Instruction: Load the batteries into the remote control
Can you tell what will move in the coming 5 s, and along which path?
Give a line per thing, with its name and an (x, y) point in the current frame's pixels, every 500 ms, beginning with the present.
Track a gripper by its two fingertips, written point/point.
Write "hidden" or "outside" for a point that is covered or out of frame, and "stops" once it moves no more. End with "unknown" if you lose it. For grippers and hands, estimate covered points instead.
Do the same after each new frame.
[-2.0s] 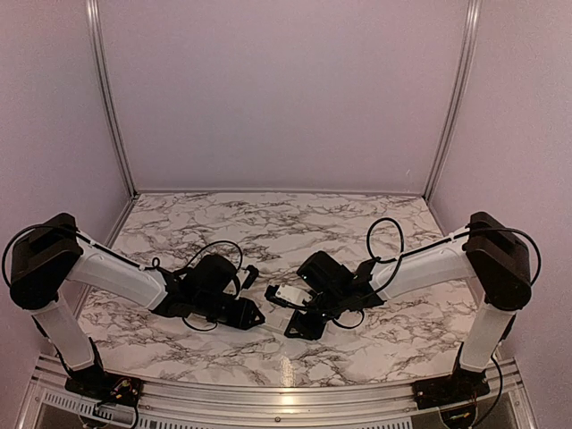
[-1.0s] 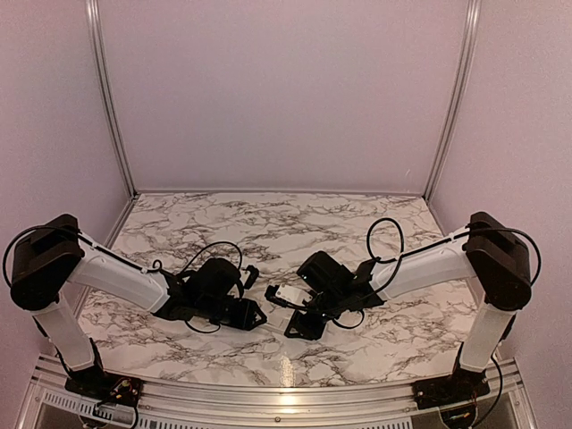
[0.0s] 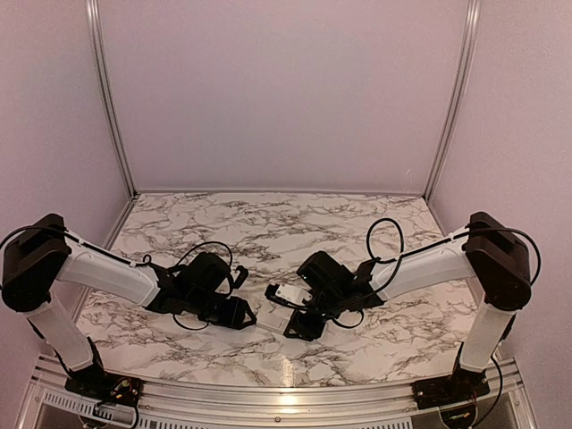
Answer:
left gripper: (256, 324)/(256, 320) (256, 322)/(257, 318) (257, 316)/(258, 312) (259, 314)/(259, 310) (259, 317)/(260, 313) (260, 317)/(261, 313) (261, 316)/(262, 313) (261, 316)/(262, 313) (261, 316)/(262, 313) (261, 295)/(262, 291) (267, 270)/(268, 266)
right gripper: (284, 335)/(289, 332) (279, 333)/(284, 330) (276, 333)/(281, 330) (273, 331)/(277, 328) (269, 326)/(273, 323) (270, 323)/(273, 320) (270, 321)/(274, 318) (271, 322)/(274, 319) (271, 323)/(275, 320) (281, 299)/(292, 282) (303, 262)/(327, 237)

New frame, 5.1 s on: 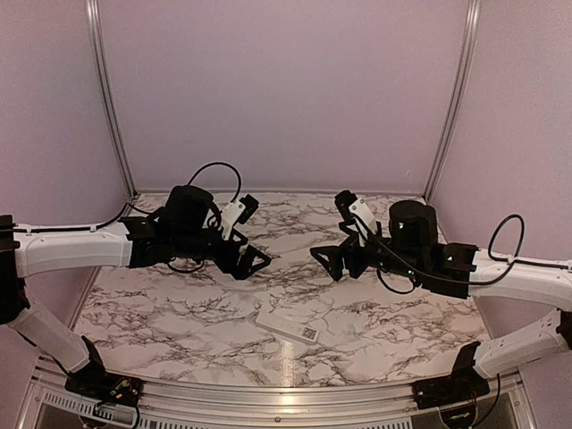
white remote control: (287, 327) (287, 327) (287, 327) (288, 326) (294, 297) (299, 245) (299, 237) (299, 235) (299, 237) (302, 240) (295, 242)
left gripper: (269, 263)/(271, 259) (274, 303)/(280, 298) (279, 336)/(288, 328) (282, 337)/(288, 322) (289, 308)/(291, 291) (294, 259)/(294, 239) (296, 250)/(295, 230) (298, 248)/(296, 227) (297, 253)/(296, 226) (284, 265)/(281, 243) (286, 281)/(280, 258)
right gripper: (310, 251)/(339, 225) (328, 254)/(353, 233) (342, 256)/(364, 240) (343, 258)/(363, 241) (339, 252)/(354, 231) (329, 239)/(334, 212) (311, 239)/(319, 213) (300, 234)/(303, 212) (298, 232)/(300, 214) (299, 233)/(301, 217) (293, 234)/(294, 219)

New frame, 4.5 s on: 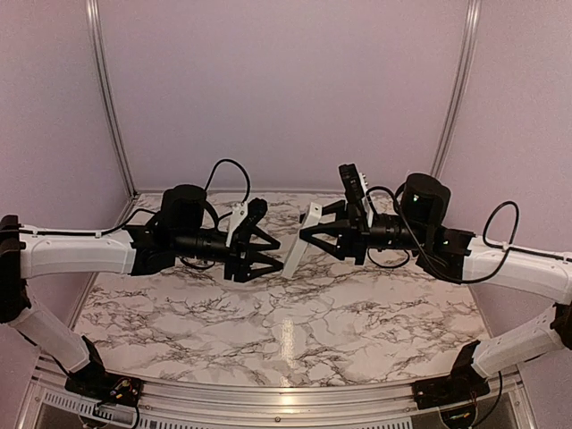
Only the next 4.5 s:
white remote control: (302, 240) (294, 242) (293, 245) (296, 249) (303, 279) (309, 296) (309, 300) stops
left gripper: (283, 266)/(280, 245) (286, 282)/(280, 259) (278, 276)/(268, 252) (262, 254)/(249, 231) (237, 220)/(234, 214) (227, 228)/(225, 225) (227, 235)/(225, 231) (229, 239)/(227, 235) (243, 190)/(242, 187) (211, 218)/(209, 215)
right gripper: (299, 233)/(301, 217) (292, 235)/(293, 219) (289, 237)/(292, 222) (289, 241)/(297, 225) (288, 269)/(302, 263) (290, 290)/(304, 282) (290, 297)/(304, 288) (283, 300)/(301, 287) (299, 238)/(305, 232) (349, 231)/(351, 227)

